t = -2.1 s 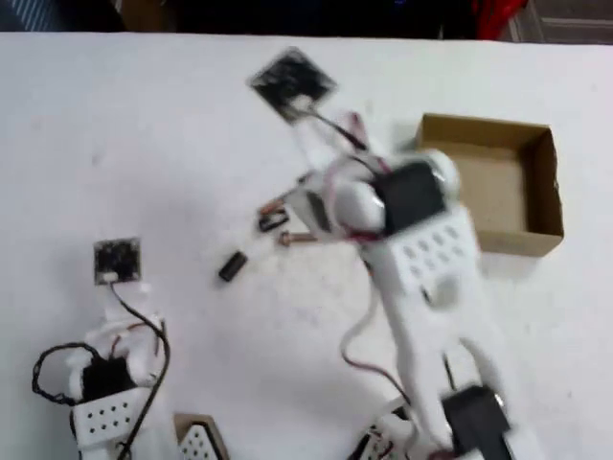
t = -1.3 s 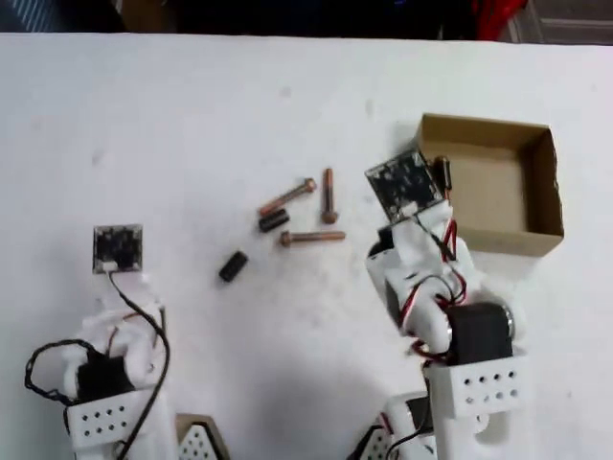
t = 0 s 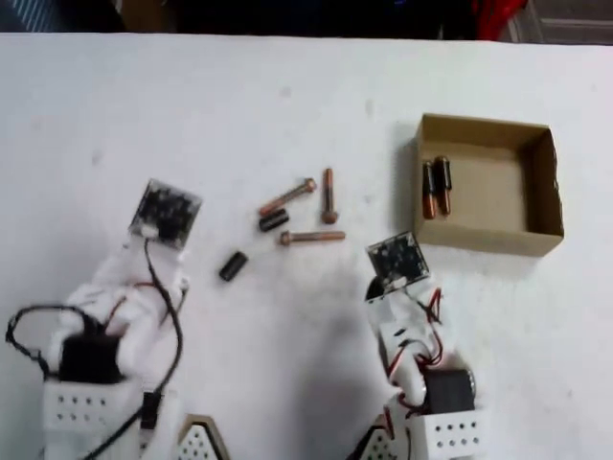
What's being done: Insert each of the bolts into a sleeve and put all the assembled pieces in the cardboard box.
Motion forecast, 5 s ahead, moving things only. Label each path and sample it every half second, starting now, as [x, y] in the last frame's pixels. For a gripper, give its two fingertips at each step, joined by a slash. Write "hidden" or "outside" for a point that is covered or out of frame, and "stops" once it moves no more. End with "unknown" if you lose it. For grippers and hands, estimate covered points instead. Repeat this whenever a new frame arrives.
left gripper: [166, 280]/[173, 283] [214, 234]/[221, 239] [254, 205]/[262, 211] [283, 189]/[294, 204] [294, 184]/[308, 210] [295, 184]/[307, 208] [295, 187]/[304, 201] [295, 189]/[302, 198] [293, 181]/[299, 191] [287, 161]/[293, 171] [280, 151]/[286, 160]
right gripper: [378, 278]/[392, 273] [376, 286]/[389, 281] [374, 289]/[388, 284] [374, 290]/[388, 284] [373, 292]/[386, 286] [373, 292]/[386, 287] [373, 292]/[386, 287] [373, 292]/[386, 287] [373, 292]/[386, 287] [373, 292]/[386, 287] [364, 291]/[377, 284]

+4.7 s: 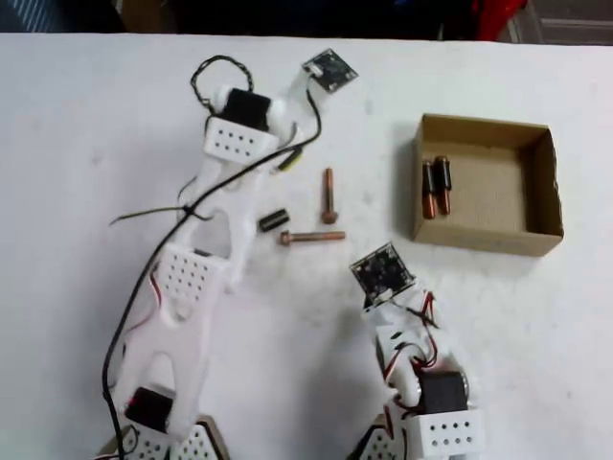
copper bolt: hidden hidden hidden hidden hidden hidden [262, 164] [285, 155] [289, 173] [292, 177] [278, 166]
black sleeve: hidden hidden hidden [337, 260] [316, 261] [303, 249] [294, 238] stops
left gripper: [284, 151]/[290, 161] [277, 150]/[284, 160] [256, 174]/[263, 183] [239, 194]/[246, 202] [227, 209]/[235, 216] [227, 200]/[238, 207] [250, 172]/[266, 177] [278, 159]/[295, 163] [280, 175]/[300, 182] [282, 177]/[303, 185] [267, 168]/[289, 173]
right gripper: [373, 292]/[386, 287] [358, 289]/[372, 283] [345, 274]/[359, 267] [328, 264]/[343, 256] [307, 262]/[322, 253] [291, 247]/[309, 238] [283, 237]/[301, 227] [282, 236]/[301, 225] stops

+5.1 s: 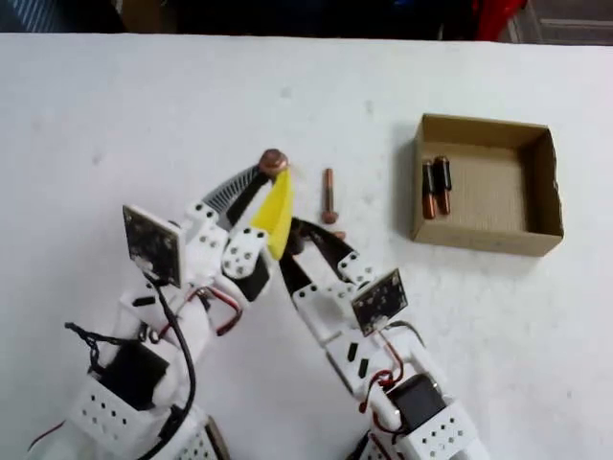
copper bolt: [274, 164] [278, 174] [288, 191] [292, 212] [296, 217] [301, 222] [323, 214] [335, 210] [352, 212] [394, 205] [426, 199]
black sleeve: [293, 234] [292, 235] [292, 235] hidden hidden [302, 234] [324, 227] [336, 223] [352, 224] [394, 219] hidden
left gripper: [263, 166]/[285, 171] [268, 175]/[289, 180] [278, 192]/[299, 197] [277, 208]/[301, 214] [261, 193]/[295, 201] [244, 178]/[289, 189] [209, 201]/[238, 208] [188, 219]/[200, 223] [164, 235]/[170, 237] [157, 252]/[164, 254] [164, 269]/[172, 271]
right gripper: [282, 231]/[300, 221] [281, 232]/[299, 223] [282, 233]/[300, 223] [283, 233]/[302, 223] [287, 232]/[307, 223] [291, 232]/[312, 223] [314, 222]/[335, 215] [326, 217]/[347, 211] [341, 220]/[362, 214] [383, 215]/[404, 212] [420, 207]/[435, 202]

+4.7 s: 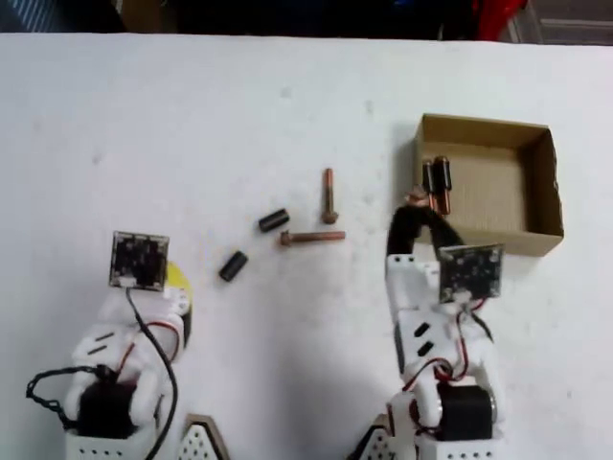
copper bolt: [417, 200] [432, 199] [448, 197] [456, 193] [459, 186] [461, 183] hidden hidden hidden hidden [462, 181]
black sleeve: [416, 215] hidden hidden hidden [465, 177] [465, 176] hidden hidden hidden hidden [459, 171]
left gripper: [161, 259]/[169, 261] [167, 276]/[175, 277] [173, 292]/[181, 294] [176, 300]/[183, 301] stops
right gripper: [404, 210]/[425, 209] [431, 205]/[442, 198] [457, 200]/[459, 187] [465, 191]/[468, 181] [460, 178]/[471, 180] [454, 172]/[471, 175] [450, 170]/[471, 167] [442, 167]/[466, 162] [432, 167]/[458, 161] [436, 169]/[464, 161] [438, 182]/[466, 175]

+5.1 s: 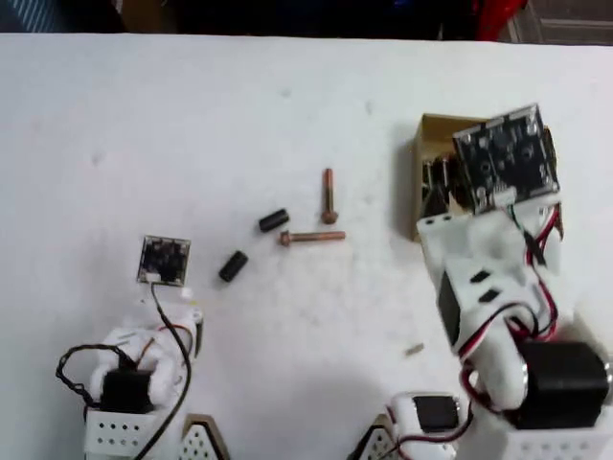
left gripper: [176, 301]/[184, 303] [176, 301]/[184, 303] [176, 301]/[184, 303] [172, 300]/[179, 301] [150, 297]/[158, 297] [135, 302]/[143, 301] [125, 305]/[133, 304] [108, 310]/[116, 309] [105, 312]/[113, 310] stops
right gripper: [436, 190]/[465, 182] [414, 196]/[442, 188] [384, 206]/[410, 197] [324, 227]/[345, 215] [281, 247]/[299, 232] [242, 263]/[254, 245] [234, 271]/[242, 251] [225, 278]/[231, 255] stops

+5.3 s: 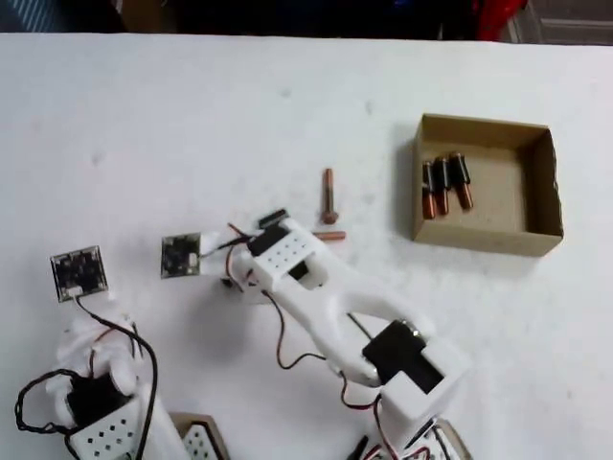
left gripper: [102, 313]/[110, 311] [102, 313]/[110, 311] [102, 313]/[110, 311] [102, 313]/[110, 311] [102, 313]/[110, 311] [120, 310]/[128, 309] [147, 307]/[155, 307] [159, 308]/[167, 309] stops
right gripper: [226, 282]/[229, 258] [231, 275]/[229, 261] [225, 277]/[222, 263] [231, 273]/[229, 258] [237, 268]/[235, 253] [284, 250]/[290, 237] [340, 253]/[352, 245] [368, 275]/[381, 269] [367, 284]/[380, 277] [366, 279]/[380, 272] [364, 268]/[381, 260]

